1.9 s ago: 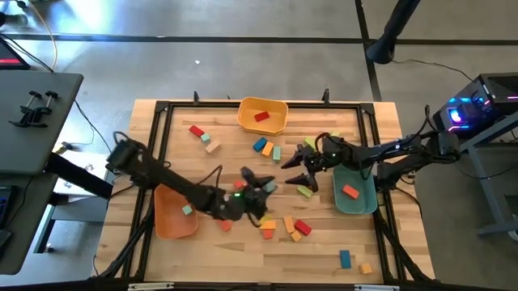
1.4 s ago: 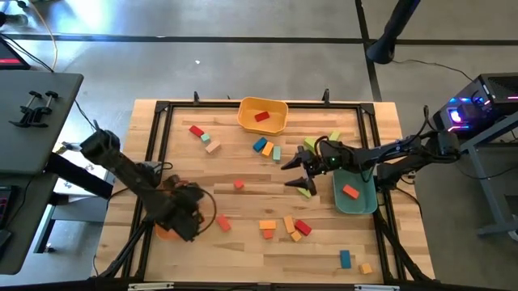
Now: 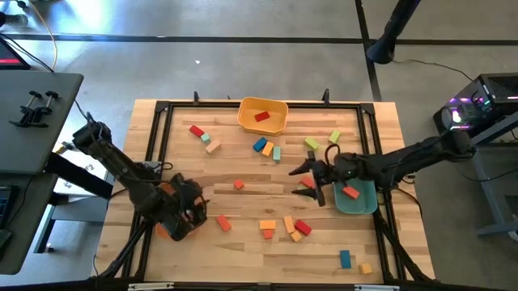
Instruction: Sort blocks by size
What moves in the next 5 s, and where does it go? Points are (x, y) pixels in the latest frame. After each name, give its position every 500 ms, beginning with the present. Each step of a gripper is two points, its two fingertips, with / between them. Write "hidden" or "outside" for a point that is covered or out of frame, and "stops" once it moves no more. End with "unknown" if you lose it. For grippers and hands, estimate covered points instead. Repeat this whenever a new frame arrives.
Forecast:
red-orange rectangular block: (308, 183) (308, 183) (308, 183) (308, 183) (308, 183) (311, 180) (314, 179) hidden hidden hidden (345, 189)
robot's left gripper: (205, 187)/(211, 198) (230, 173)/(237, 185) (278, 195)/(279, 208) (276, 179)/(276, 192) (262, 175)/(263, 188) (261, 178)/(262, 191) stops
robot's right gripper: (292, 192)/(289, 176) (309, 199)/(310, 183) (306, 178)/(312, 164) (303, 170)/(309, 157) (302, 183)/(308, 170) (307, 181)/(310, 176) (323, 182)/(326, 176) (346, 189)/(351, 184) (344, 188)/(352, 180) (334, 199)/(340, 189) (356, 246)/(362, 237)

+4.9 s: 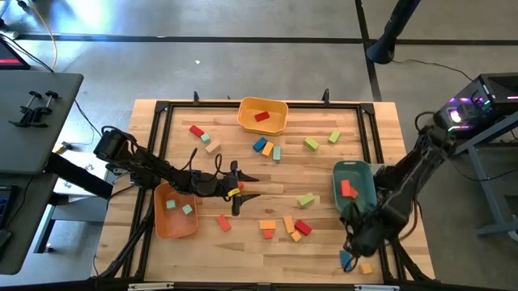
small orange cube: (366, 268) (366, 268) (366, 268) (366, 268) hidden hidden hidden hidden hidden (331, 225) (316, 217)
robot's left gripper: (260, 181)/(261, 194) (260, 179)/(261, 192) (260, 179)/(261, 192) (260, 179)/(261, 192) (260, 181)/(261, 194) (260, 181)/(261, 194) (260, 181)/(261, 194) (260, 181)/(261, 194) (260, 181)/(261, 194) (263, 183)/(263, 196) (272, 186)/(271, 200)
robot's right gripper: (352, 240)/(358, 230) (362, 263)/(370, 250) (363, 276)/(372, 262) (365, 273)/(371, 262) (363, 253)/(364, 251) (361, 255)/(363, 251) (360, 264)/(368, 249) (364, 261)/(367, 254) (362, 263)/(364, 256) (337, 236)/(340, 229) (305, 215)/(306, 208)

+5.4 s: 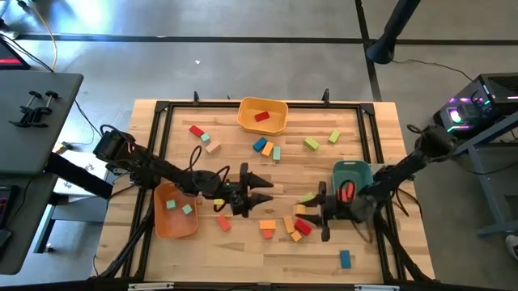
small orange cube: (300, 209) (295, 203) (294, 202) (293, 200) (292, 200) (291, 200) (291, 199) (291, 199) (290, 199) (265, 192) hidden
robot's left gripper: (274, 188)/(273, 199) (282, 196)/(280, 206) (288, 190)/(285, 206) (291, 198)/(287, 210) (293, 192)/(290, 204) (294, 196)/(289, 210) (293, 194)/(290, 205) (293, 197)/(290, 204) (292, 198)/(290, 204) (265, 186)/(266, 193) (191, 186)/(195, 192)
robot's right gripper: (296, 215)/(296, 207) (291, 209)/(289, 201) (290, 208)/(288, 201) (288, 207)/(286, 200) (288, 207)/(286, 200) (287, 204)/(285, 197) (286, 203)/(285, 196) (286, 203)/(285, 196) (286, 204)/(285, 192) (287, 201)/(288, 188) (287, 202)/(287, 187)

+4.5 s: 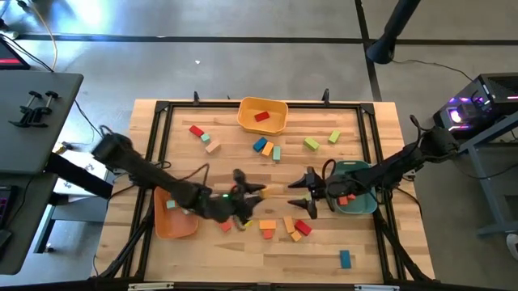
light green rectangular block: (306, 200) (306, 200) (306, 200) (306, 200) (306, 200) (306, 200) (306, 200) (306, 200) hidden (282, 165) hidden
small orange cube: (265, 192) hidden hidden hidden hidden (185, 200) stops
robot's left gripper: (265, 186)/(266, 193) (191, 186)/(195, 192) (178, 191)/(185, 197) (183, 195)/(190, 204) (240, 204)/(239, 220) (271, 194)/(271, 207) (294, 189)/(294, 202) (255, 163)/(261, 175) (247, 170)/(254, 181) (254, 177)/(258, 189) (254, 171)/(258, 182)
robot's right gripper: (287, 201)/(288, 188) (287, 202)/(287, 187) (288, 202)/(288, 188) (287, 202)/(287, 188) (287, 202)/(287, 187) (298, 210)/(297, 194) (312, 212)/(310, 197) (307, 203)/(306, 192) (304, 202)/(303, 196) (286, 181)/(286, 174) (264, 140)/(266, 134)

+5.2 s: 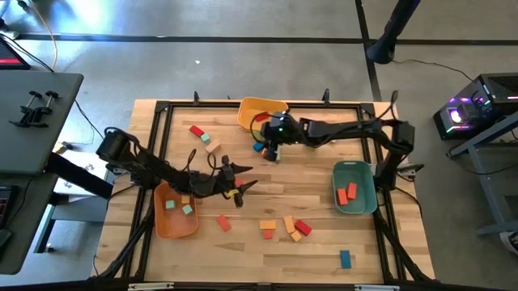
light green rectangular block: hidden (258, 106) (260, 112) hidden hidden (274, 127) stops
robot's left gripper: (253, 168)/(258, 179) (247, 134)/(254, 145) (242, 118)/(249, 128) (247, 133)/(253, 143) (246, 138)/(253, 148) (245, 136)/(252, 146) (228, 143)/(236, 151) (208, 152)/(216, 160) (203, 152)/(211, 159) (207, 148)/(215, 156) (206, 148)/(214, 154)
robot's right gripper: (259, 141)/(260, 135) (259, 110)/(261, 105) (261, 119)/(263, 114) (269, 124)/(271, 116) (271, 116)/(274, 109) (299, 141)/(301, 135) (303, 160)/(304, 154) (296, 159)/(297, 153) (292, 168)/(293, 157) stops

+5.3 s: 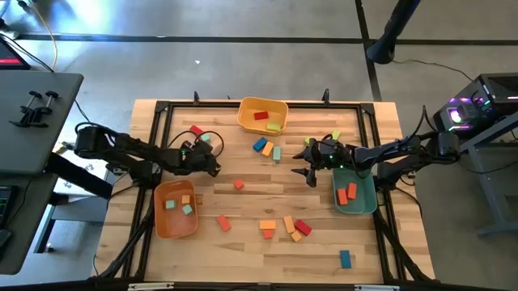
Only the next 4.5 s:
plain wooden block: (216, 149) hidden (223, 150) (229, 153) (246, 160) (268, 170) (277, 174) (278, 173) (301, 161) hidden
robot's left gripper: (206, 151)/(214, 157) (212, 149)/(219, 155) (215, 149)/(219, 152) (222, 157)/(225, 160) (245, 162)/(246, 166) (264, 171)/(264, 176) (276, 173)/(275, 179) (275, 170)/(276, 178) (272, 163)/(273, 173) (271, 156)/(274, 166)
robot's right gripper: (291, 170)/(293, 159) (292, 170)/(293, 159) (291, 170)/(293, 159) (291, 170)/(293, 159) (286, 175)/(285, 162) (285, 172)/(282, 158) (285, 187)/(280, 172) (279, 179)/(277, 171) (295, 164)/(296, 157) (341, 177)/(345, 173)

